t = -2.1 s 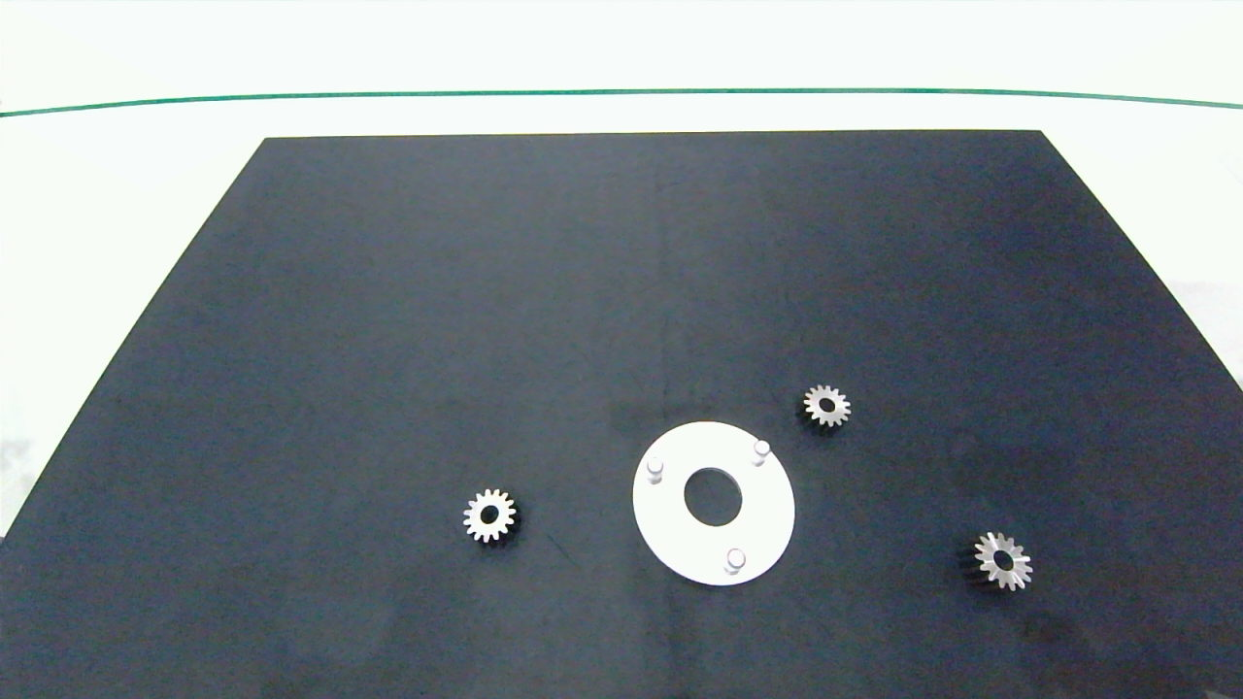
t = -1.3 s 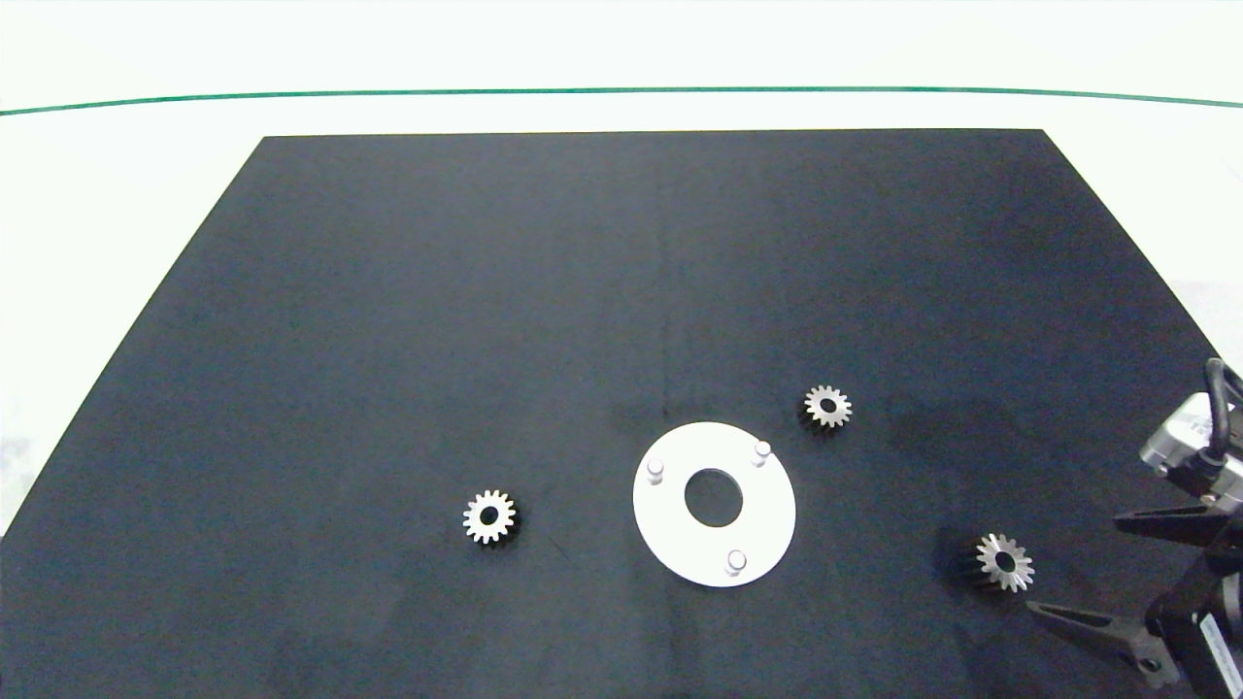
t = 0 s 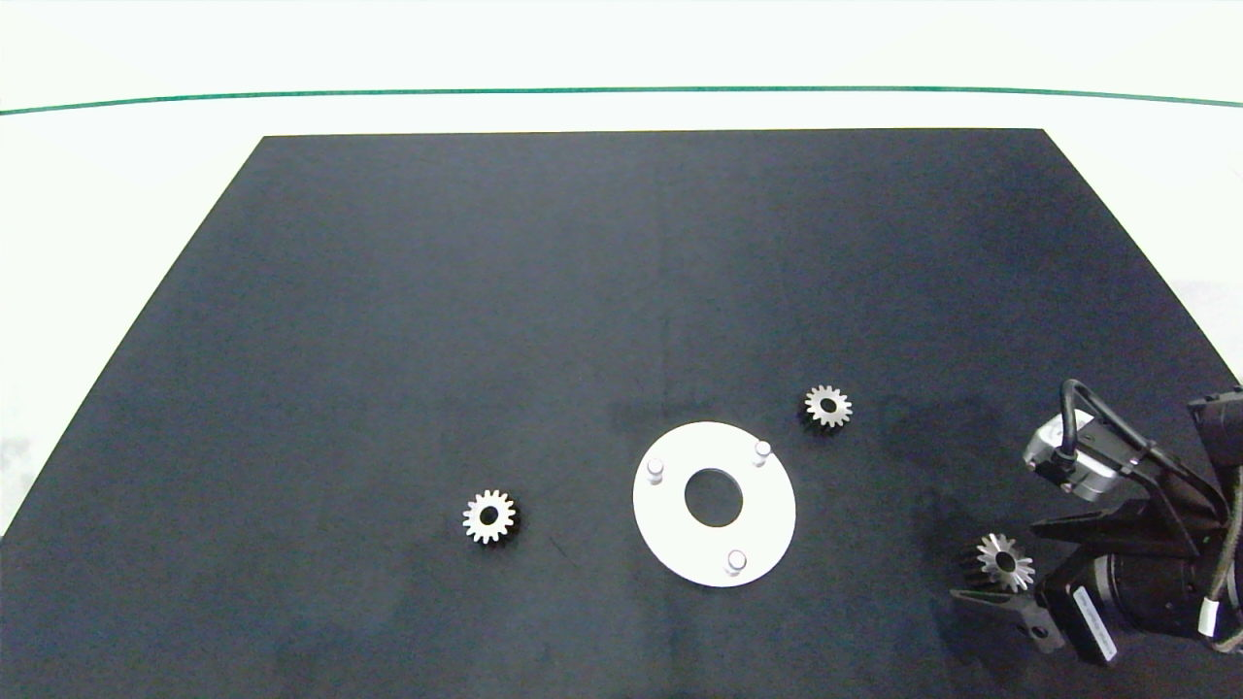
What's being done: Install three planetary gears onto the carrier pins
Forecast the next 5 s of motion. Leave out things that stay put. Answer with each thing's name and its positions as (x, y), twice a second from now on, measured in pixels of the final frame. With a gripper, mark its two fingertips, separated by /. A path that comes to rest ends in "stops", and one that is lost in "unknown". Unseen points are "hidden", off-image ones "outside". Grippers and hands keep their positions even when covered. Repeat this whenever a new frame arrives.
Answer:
silver metal gear: (998, 563) (998, 563) (998, 563) (998, 563) (996, 563) (996, 564) (997, 564) (997, 561) (953, 559) (872, 559) (792, 559)
robot's right gripper: (963, 589)/(1042, 524) (963, 581)/(1031, 526) (961, 572)/(1016, 527) (964, 568)/(1007, 533) (971, 564)/(1002, 538) (978, 562)/(997, 546) (984, 558)/(992, 551) (988, 572)/(995, 562) (945, 533)/(952, 521) (832, 538)/(838, 525) (777, 555)/(783, 541)

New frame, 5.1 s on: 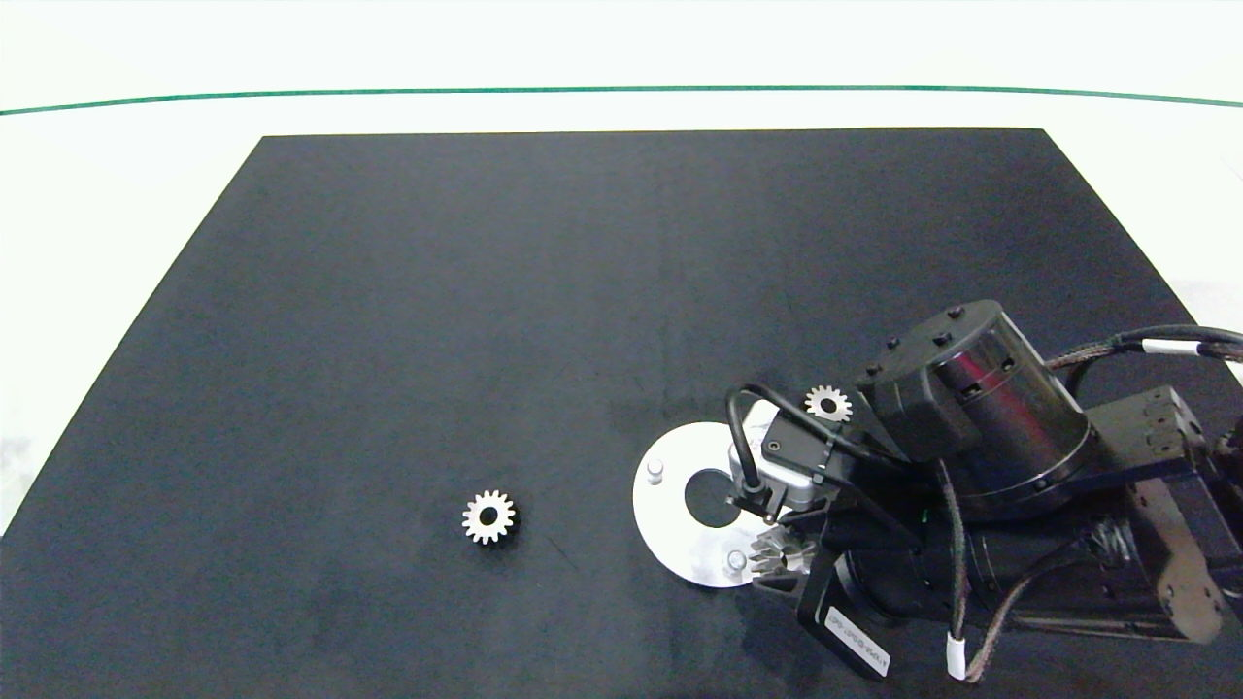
silver metal gear: (781, 559) (758, 559) (749, 557) (742, 555) stops
robot's right gripper: (772, 555)/(778, 541) (747, 556)/(753, 541) (734, 550)/(741, 536) (730, 551)/(736, 537) (730, 553)/(736, 539) (702, 611)/(756, 493) (703, 609)/(757, 492) (785, 511)/(858, 408) (891, 445)/(970, 377) (855, 441)/(930, 380) (836, 429)/(908, 373)

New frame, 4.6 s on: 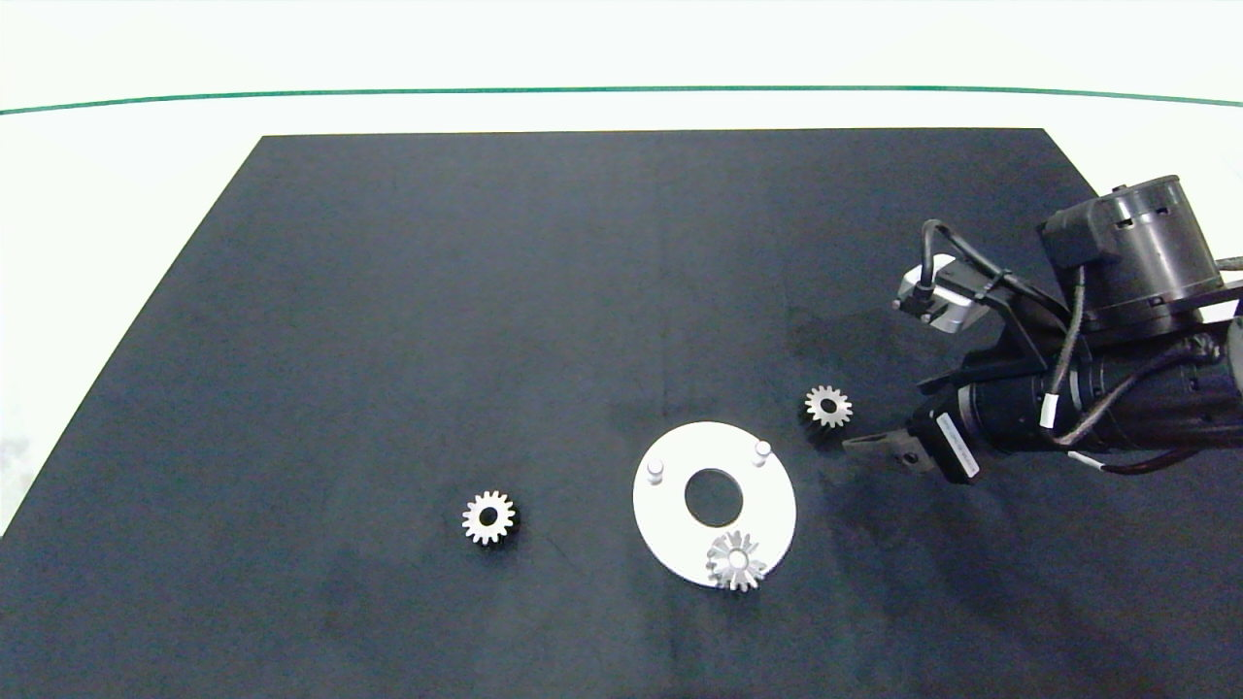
robot's right gripper: (852, 441)/(927, 381) (831, 428)/(904, 372) (811, 435)/(881, 379) (801, 431)/(870, 376) (799, 426)/(860, 377) (801, 424)/(851, 384) (802, 419)/(842, 388) (806, 411)/(835, 389) (810, 406)/(830, 392) (816, 404)/(825, 398) (815, 409)/(823, 402)

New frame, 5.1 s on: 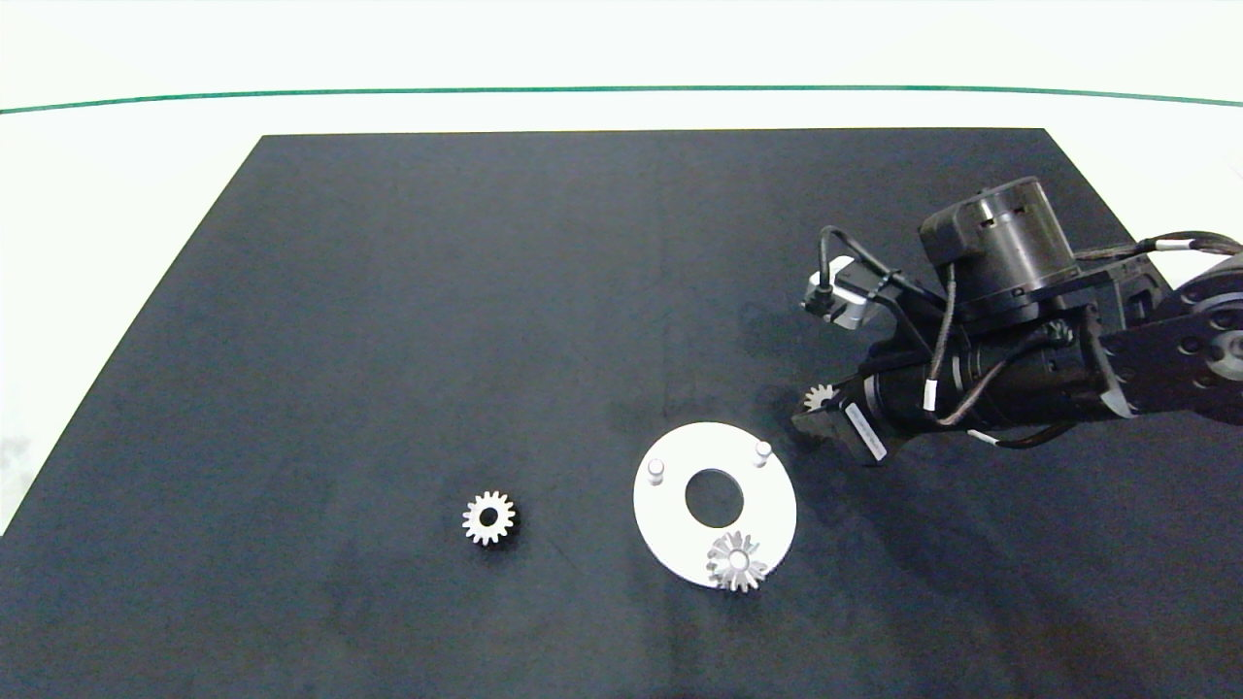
silver metal gear: (823, 408) (815, 421) (797, 434) (780, 439) (770, 439) (766, 440) (765, 441) (762, 450) stops
robot's left gripper: outside outside outside outside outside outside outside outside outside outside (177, 550)/(278, 674)
robot's right gripper: (813, 405)/(821, 398) (808, 414)/(816, 404) (788, 431)/(796, 421) (771, 436)/(778, 426) (763, 438)/(770, 429) (756, 437)/(763, 428) (756, 439)/(763, 430) (726, 475)/(789, 399) (770, 457)/(841, 376) (1109, 479)/(1226, 360) outside

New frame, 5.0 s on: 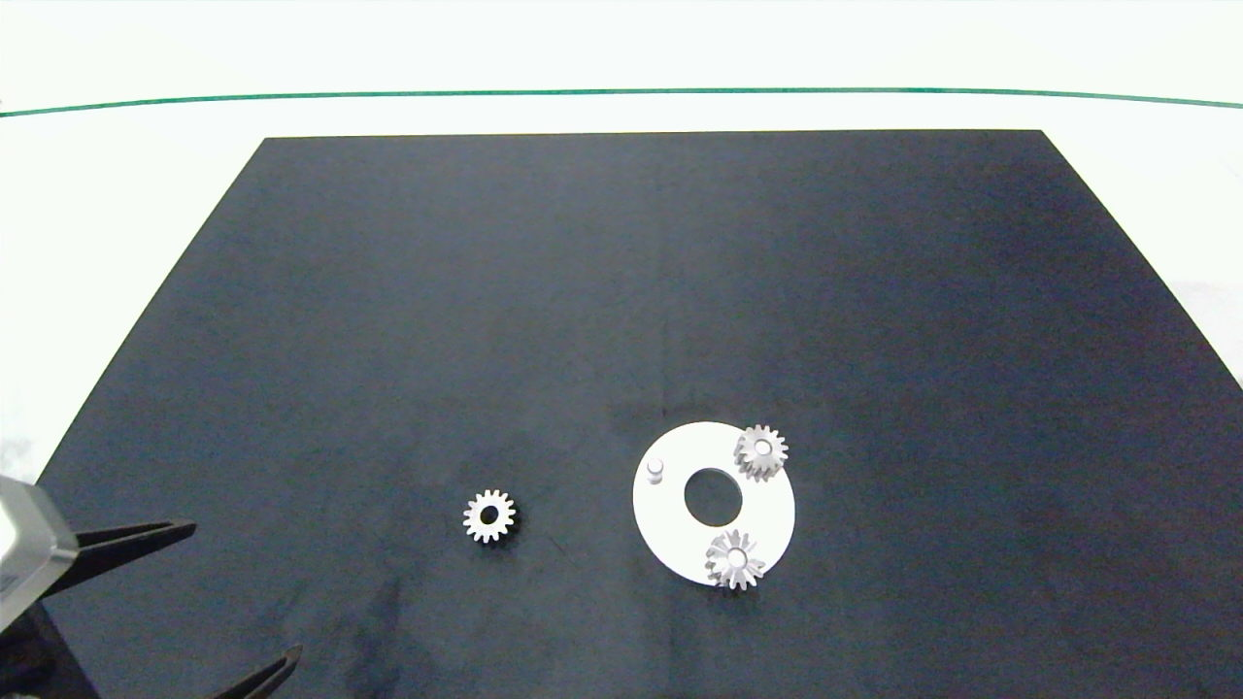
robot's left gripper: (177, 550)/(278, 674) (300, 492)/(389, 598) (384, 478)/(467, 574) (443, 481)/(522, 574) (474, 486)/(551, 576) (461, 480)/(536, 569) (457, 486)/(526, 567) (468, 489)/(526, 556) (474, 500)/(519, 553) (483, 504)/(517, 544) (488, 511)/(511, 537)

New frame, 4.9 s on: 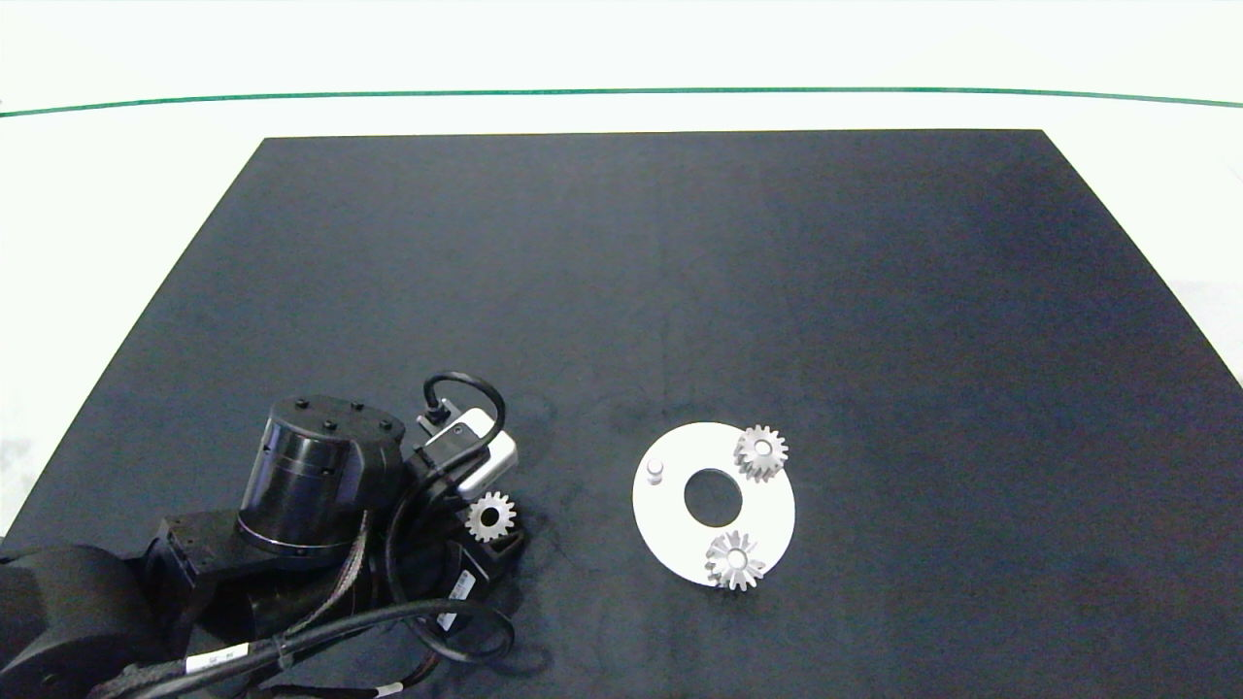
silver metal gear: (493, 518) (493, 518) (493, 518) (510, 511) (560, 488) (609, 466) (645, 454) (658, 458) stops
robot's left gripper: (487, 509)/(512, 539) (494, 514)/(508, 530) (499, 520)/(504, 526) (500, 525)/(500, 525) (546, 530)/(546, 530) (610, 459)/(610, 459) (654, 464)/(654, 464) (664, 468)/(664, 468) stops

